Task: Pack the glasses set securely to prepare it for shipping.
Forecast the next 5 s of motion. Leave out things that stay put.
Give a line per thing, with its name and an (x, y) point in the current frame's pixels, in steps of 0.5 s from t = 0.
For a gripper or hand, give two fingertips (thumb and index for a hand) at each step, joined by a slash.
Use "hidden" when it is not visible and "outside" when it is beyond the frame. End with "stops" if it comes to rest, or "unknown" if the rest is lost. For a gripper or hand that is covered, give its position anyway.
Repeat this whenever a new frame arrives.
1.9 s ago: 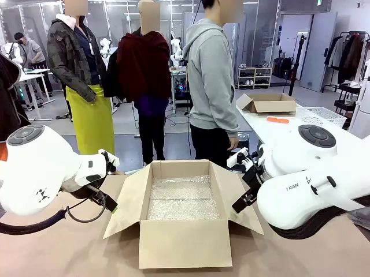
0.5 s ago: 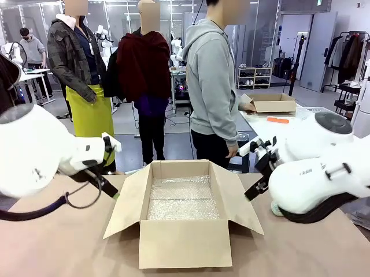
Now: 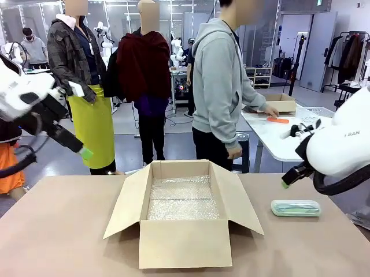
green glasses case: (296, 208) (296, 208) (296, 208) (296, 208) (296, 208) (296, 208) (296, 208) (295, 197) (293, 178) (286, 162) (235, 162)
pink glasses case: (278, 120) hidden hidden hidden (272, 102) (267, 102) (269, 98) (270, 97) (269, 97) (267, 98) hidden
human hand on the left: (241, 154)/(236, 158) (298, 107)/(297, 114) (292, 103)/(292, 108) (286, 98)/(287, 102) (277, 95)/(280, 98) (268, 96)/(271, 99) (270, 93)/(273, 94) (269, 92)/(273, 94) (267, 95)/(271, 98) (265, 96)/(268, 102) outside
human hand on the right: (274, 114)/(279, 115) outside outside outside outside outside (265, 100)/(269, 102) outside outside outside outside
robot's right gripper: (305, 176)/(285, 186) (313, 177)/(292, 185) (310, 178)/(293, 190) (297, 180)/(303, 200) (296, 184)/(306, 202) (293, 195)/(302, 211) (294, 204)/(301, 217) (295, 209)/(298, 215) (292, 187)/(295, 198) (284, 161)/(285, 171) (235, 153)/(233, 163)

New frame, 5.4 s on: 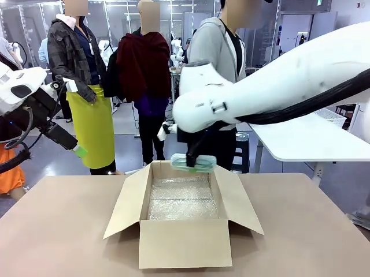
green glasses case: (194, 163) (187, 178) (188, 190) stops
human hand on the left: outside outside (212, 114)/(214, 117) outside (223, 110)/(225, 114) (223, 111)/(225, 114) outside outside (221, 118)/(222, 125) stops
human hand on the right: outside outside (216, 112)/(219, 117) outside outside outside outside (232, 119)/(230, 126) stops
robot's right gripper: (195, 162)/(191, 172) (187, 178)/(182, 188) (192, 183)/(187, 197) (195, 179)/(192, 193) (195, 180)/(191, 194) (194, 180)/(191, 194) (194, 180)/(191, 194) (202, 164)/(194, 175) (238, 160)/(222, 166) (286, 181)/(264, 181) (312, 183)/(290, 185)

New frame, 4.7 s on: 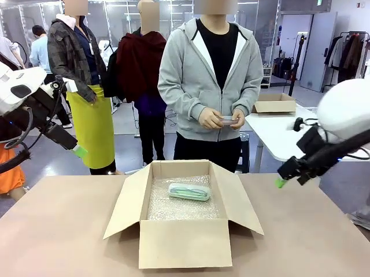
pink glasses case: (226, 121) (227, 121) (229, 121) (226, 121) (224, 121) (225, 121) (232, 121) (248, 121) (262, 122) (271, 138) (284, 177)
human hand on the left: (223, 118)/(223, 126) (224, 118)/(224, 126) (225, 118)/(227, 126) (223, 118)/(223, 126) (220, 118)/(220, 127) (221, 118)/(221, 127) (229, 118)/(229, 126) (246, 117)/(247, 125) (262, 120)/(261, 128) (268, 137)/(269, 146) (277, 172)/(284, 181)
human hand on the right: (233, 118)/(231, 126) (234, 118)/(232, 126) (236, 118)/(234, 126) (234, 118)/(231, 126) (231, 118)/(228, 126) (232, 118)/(229, 126) (240, 118)/(237, 126) (256, 119)/(253, 127) (270, 118)/(267, 128) (266, 119)/(265, 127) (255, 121)/(255, 126)
robot's right gripper: (300, 184)/(278, 185) (311, 184)/(290, 186) stops

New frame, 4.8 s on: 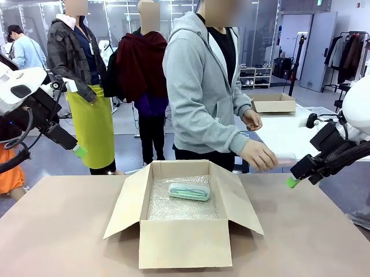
pink glasses case: (277, 160) (293, 203) (291, 206) stops
human hand on the left: (272, 156)/(277, 164) (286, 196)/(294, 206) (282, 190)/(290, 198) (229, 158)/(224, 164) (240, 157)/(235, 163) (276, 141)/(282, 145) (265, 140)/(266, 144) (269, 132)/(269, 137) (284, 122)/(287, 126) outside outside
human hand on the right: (257, 122)/(258, 128) (251, 119)/(251, 125) (254, 115)/(254, 121) (270, 107)/(269, 113) (267, 109)/(267, 114) (261, 114)/(262, 118) (253, 112)/(254, 115) (249, 110)/(250, 114) outside outside outside
robot's right gripper: (312, 183)/(291, 185) (312, 183)/(291, 185) (312, 183)/(291, 185) (312, 183)/(291, 185) (314, 177)/(294, 179) (316, 171)/(298, 172) (313, 168)/(299, 171) (295, 166)/(300, 179) (294, 168)/(302, 182) (291, 177)/(299, 191) (290, 191)/(297, 207)

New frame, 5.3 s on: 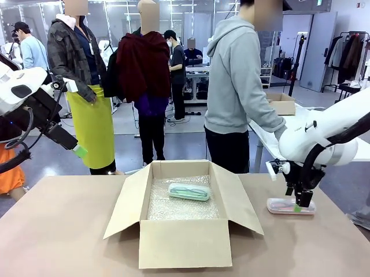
pink glasses case: (291, 206) (291, 206) (291, 205) (293, 189) (274, 173) (232, 174) (197, 187) (190, 204) (189, 210) stops
human hand on the left: outside outside outside (283, 140)/(281, 145) outside outside (272, 57)/(273, 62) outside outside outside outside
robot's right gripper: (290, 196)/(297, 212) (290, 204)/(297, 219) (291, 207)/(294, 214) (295, 187)/(299, 198) (276, 172)/(278, 182) (219, 175)/(218, 185) (193, 188)/(190, 198) (191, 207)/(189, 218) (191, 205)/(188, 219) (191, 198)/(189, 215) (191, 200)/(189, 216)

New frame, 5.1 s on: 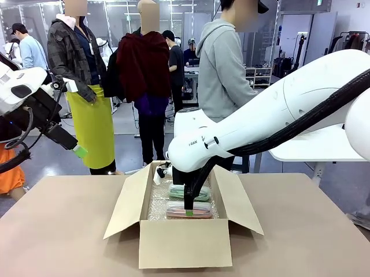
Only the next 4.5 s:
human hand on the left: outside outside outside (268, 102)/(272, 107) (271, 111)/(274, 116) (274, 120)/(276, 125) (272, 125)/(274, 132) stops
robot's left gripper: (84, 154)/(72, 146) (84, 154)/(72, 146) (88, 150)/(76, 144) (102, 148)/(88, 152) (111, 154)/(99, 164) (115, 163)/(104, 173) (112, 161)/(100, 173) (112, 174)/(102, 190) (116, 186)/(107, 203) (122, 190)/(114, 208)
robot's right gripper: (191, 200)/(189, 216) (191, 200)/(189, 216) (197, 185)/(193, 200) (246, 165)/(235, 176) (295, 171)/(281, 180) (300, 170)/(286, 179) stops

